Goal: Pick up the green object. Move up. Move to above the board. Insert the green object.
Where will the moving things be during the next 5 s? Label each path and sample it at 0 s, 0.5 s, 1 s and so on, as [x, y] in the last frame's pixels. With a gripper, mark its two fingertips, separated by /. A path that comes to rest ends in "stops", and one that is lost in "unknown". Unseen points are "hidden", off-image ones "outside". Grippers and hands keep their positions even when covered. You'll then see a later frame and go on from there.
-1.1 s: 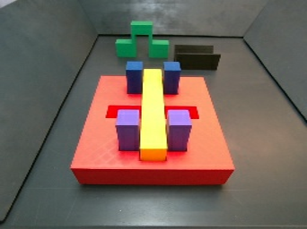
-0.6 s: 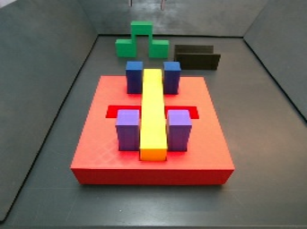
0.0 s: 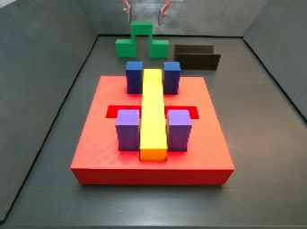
green arch-shaped block: [142, 41] [142, 41] [140, 40] [138, 40] [138, 39] [137, 39] hidden hidden hidden hidden [150, 0]
gripper: [158, 23]/[130, 21] [153, 32]/[126, 29] [147, 33]/[130, 32] [145, 33]/[132, 32] [145, 31]/[132, 30] [143, 32]/[131, 31] [143, 14]/[130, 13] outside outside outside outside

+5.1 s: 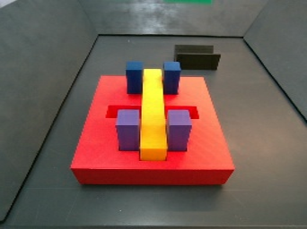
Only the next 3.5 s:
green arch-shaped block: [150, 0] [151, 20] [153, 52] [152, 74] [153, 83] [154, 88] [153, 98] [153, 108]
gripper: outside outside [163, 43]/[136, 43] [166, 63]/[141, 63] [162, 77]/[139, 77] [167, 78]/[144, 78] [164, 88]/[141, 88] [164, 103]/[143, 102]

